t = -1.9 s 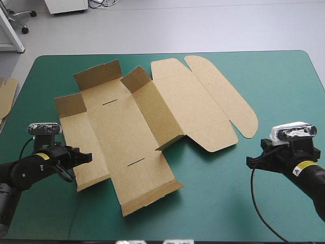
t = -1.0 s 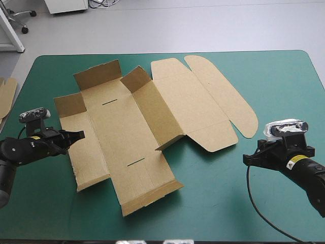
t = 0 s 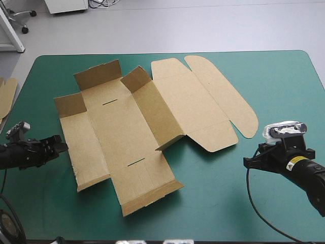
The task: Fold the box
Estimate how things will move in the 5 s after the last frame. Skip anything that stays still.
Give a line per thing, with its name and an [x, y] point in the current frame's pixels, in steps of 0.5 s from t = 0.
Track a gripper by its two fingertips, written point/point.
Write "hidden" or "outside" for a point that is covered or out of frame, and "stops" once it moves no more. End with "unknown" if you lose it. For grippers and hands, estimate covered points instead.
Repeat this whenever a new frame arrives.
brown cardboard box: [150, 127] [150, 127] [150, 127] [152, 127] [157, 126] [161, 125] [164, 130] [166, 139] [168, 147] [174, 148] [158, 149]
left gripper: [68, 146]/[64, 154] [82, 156]/[76, 166] [86, 154]/[83, 159] [90, 151]/[88, 154] [94, 149]/[92, 151] [98, 146]/[96, 148] [103, 133]/[101, 134] [109, 113]/[107, 113] [114, 95]/[112, 93] [120, 94]/[118, 92] [108, 91]/[106, 89]

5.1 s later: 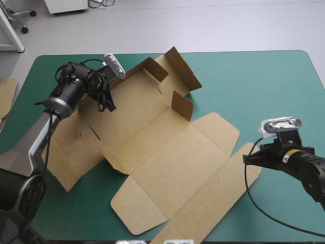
brown cardboard box: [156, 149] [154, 154] [151, 160] [156, 164] [162, 167] [164, 168] [163, 167] stops
left gripper: [106, 90]/[104, 88] [109, 94]/[108, 92] [113, 98]/[112, 95] [122, 102]/[120, 99] [131, 106]/[130, 103] [136, 107]/[135, 104] [138, 107]/[137, 104] stops
right gripper: [259, 156]/[262, 155] [259, 156]/[261, 155] [259, 156]/[261, 155] [258, 155]/[260, 154] [256, 154]/[258, 153] [253, 147]/[255, 146] [249, 137]/[251, 136] [242, 125]/[244, 124] [231, 111]/[233, 110] [219, 96]/[221, 96] [217, 92]/[219, 92]

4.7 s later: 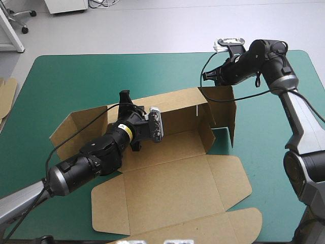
right gripper: [215, 91]/[217, 91] [218, 93]/[220, 93] [216, 103]/[218, 104] [212, 112]/[214, 113] [209, 120]/[209, 122] [204, 128]/[205, 130] [196, 129]/[196, 131] [194, 132]/[195, 134] [191, 130]/[192, 132] [188, 125]/[190, 124] [186, 121]/[189, 117]

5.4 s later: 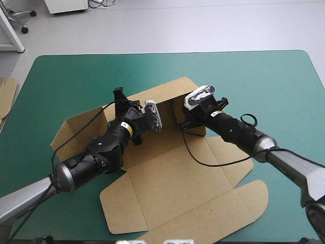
brown cardboard box: [162, 162] [161, 162] [159, 164] [158, 164] [158, 164] [158, 164] [167, 162] [179, 156] [186, 158] [185, 162] [183, 160]
left gripper: [137, 105]/[135, 101] [136, 106]/[134, 101] [140, 116]/[132, 100] [147, 128]/[135, 105] [151, 128]/[133, 105] [93, 88]/[67, 76] [39, 90]/[19, 85] [41, 93]/[30, 91] [49, 94]/[46, 93] [53, 93]/[50, 91] [53, 93]/[51, 92]
right gripper: [183, 116]/[188, 111] [182, 115]/[192, 105] [185, 112]/[190, 107] [186, 111]/[189, 108] [186, 111]/[189, 108] [186, 110]/[189, 108] [198, 108]/[201, 106] [217, 98]/[220, 97] [222, 101]/[225, 100] [214, 109]/[218, 108] [209, 104]/[216, 102]

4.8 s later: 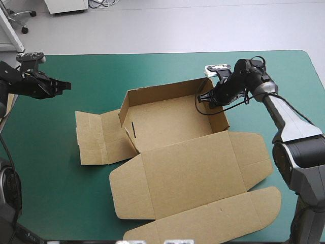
brown cardboard box: [184, 160] [182, 160] [180, 160] [179, 161] [179, 161] [179, 161] [177, 160] [177, 160] [185, 153] [202, 131] [195, 116]
left gripper: [53, 93]/[51, 91] [53, 93]/[51, 92] [53, 93]/[51, 92] [53, 93]/[51, 92] [53, 93]/[51, 92] [52, 93]/[50, 92] [52, 93]/[50, 92] [52, 93]/[50, 92] [52, 93]/[50, 92] [56, 93]/[54, 92] [68, 91]/[67, 89]
right gripper: [210, 107]/[215, 105] [208, 101]/[217, 99] [206, 95]/[219, 92] [207, 97]/[220, 95] [208, 105]/[220, 103] [207, 110]/[218, 108] [202, 112]/[214, 109] [201, 113]/[211, 110] [215, 106]/[218, 105] [240, 86]/[243, 85] [250, 71]/[253, 70]

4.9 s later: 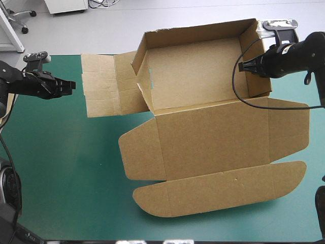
brown cardboard box: [203, 116] [176, 116] [184, 116] [185, 113] [182, 115] [183, 122] [182, 125] [179, 130] [177, 134] [176, 137] [172, 138]
left gripper: [64, 92]/[62, 90] [79, 88]/[78, 86] [90, 88]/[89, 85] [97, 87]/[97, 85] [107, 89]/[107, 86] [118, 90]/[117, 88] [120, 90]/[120, 88] [123, 88]/[123, 86] [124, 88]/[124, 86] stops
right gripper: [252, 72]/[255, 71] [243, 70]/[246, 69] [241, 71]/[245, 70] [238, 69]/[241, 68] [230, 70]/[233, 69] [224, 75]/[227, 74] [220, 78]/[223, 77] [214, 82]/[217, 81] [209, 85]/[212, 84] [207, 87]/[210, 86] [203, 89]/[206, 88]

